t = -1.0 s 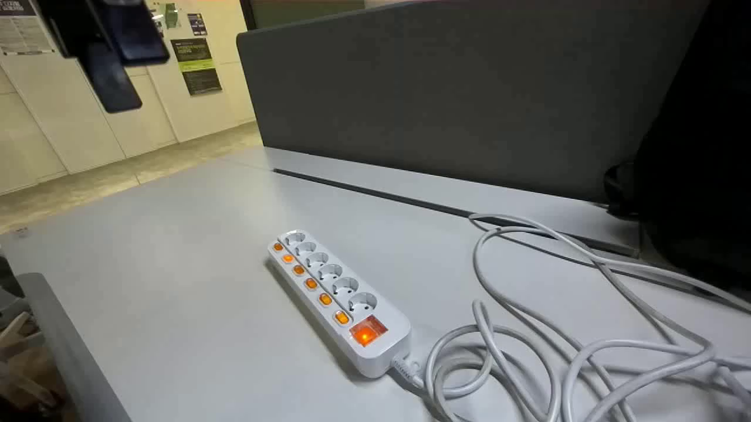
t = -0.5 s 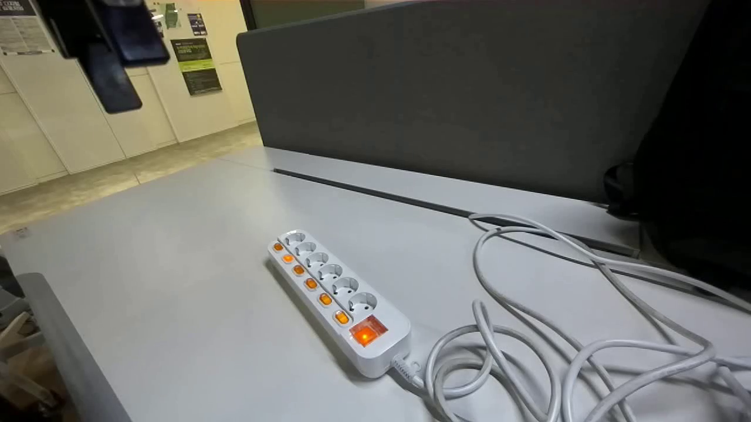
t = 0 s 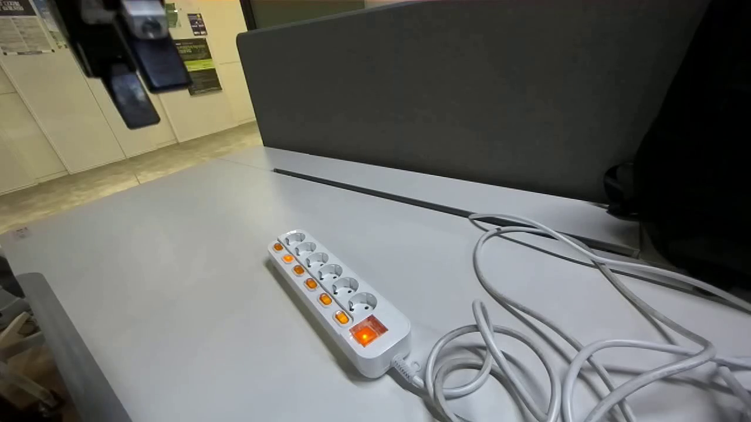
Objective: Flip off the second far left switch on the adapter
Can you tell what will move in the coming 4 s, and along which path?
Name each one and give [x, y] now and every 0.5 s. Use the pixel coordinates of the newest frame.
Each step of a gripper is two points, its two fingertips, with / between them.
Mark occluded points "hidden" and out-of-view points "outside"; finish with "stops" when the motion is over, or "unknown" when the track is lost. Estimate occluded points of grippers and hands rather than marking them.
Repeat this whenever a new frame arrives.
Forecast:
gripper: [174, 86]/[146, 121] [257, 187]/[230, 186] [263, 242]/[253, 234] [275, 253]/[274, 253] [280, 247]/[280, 247] [284, 248]/[284, 248] [289, 259]/[289, 258] stops

